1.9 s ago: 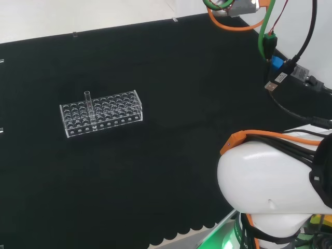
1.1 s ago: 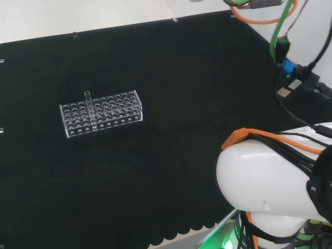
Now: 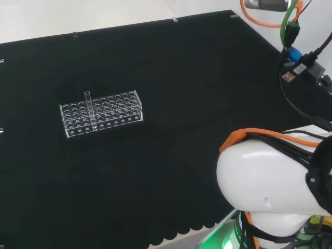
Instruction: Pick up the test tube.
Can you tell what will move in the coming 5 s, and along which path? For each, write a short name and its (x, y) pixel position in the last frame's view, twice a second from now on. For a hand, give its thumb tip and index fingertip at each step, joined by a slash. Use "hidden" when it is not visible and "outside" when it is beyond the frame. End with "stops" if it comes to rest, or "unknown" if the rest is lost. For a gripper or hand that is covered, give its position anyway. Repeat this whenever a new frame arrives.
white robot hand: outside outside outside (171, 19)/(183, 12) (159, 33)/(170, 25) (146, 47)/(157, 38) (134, 54)/(144, 44) (114, 62)/(122, 52) (99, 64)/(105, 54) (90, 74)/(94, 64) (84, 86)/(87, 75)

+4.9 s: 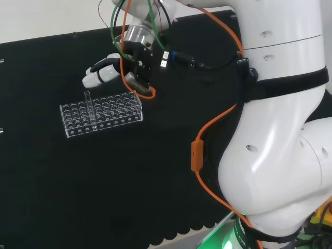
white robot hand: (84, 84)/(88, 73) (82, 92)/(85, 81) (83, 97)/(86, 85) (85, 102)/(87, 90) (86, 106)/(87, 93) (85, 106)/(86, 94) (84, 107)/(85, 94) (82, 105)/(83, 95) (81, 103)/(82, 95) stops

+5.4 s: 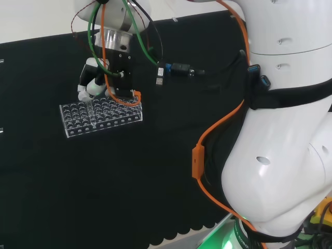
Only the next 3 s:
clear test tube: (90, 108) (90, 104) (90, 100) (91, 96) (89, 91) (88, 84) (88, 76)
white robot hand: (81, 99)/(82, 92) (83, 95)/(83, 88) (84, 90)/(84, 83) (85, 86)/(85, 79) (83, 81)/(82, 73) (82, 73)/(81, 66) (81, 64)/(80, 57)

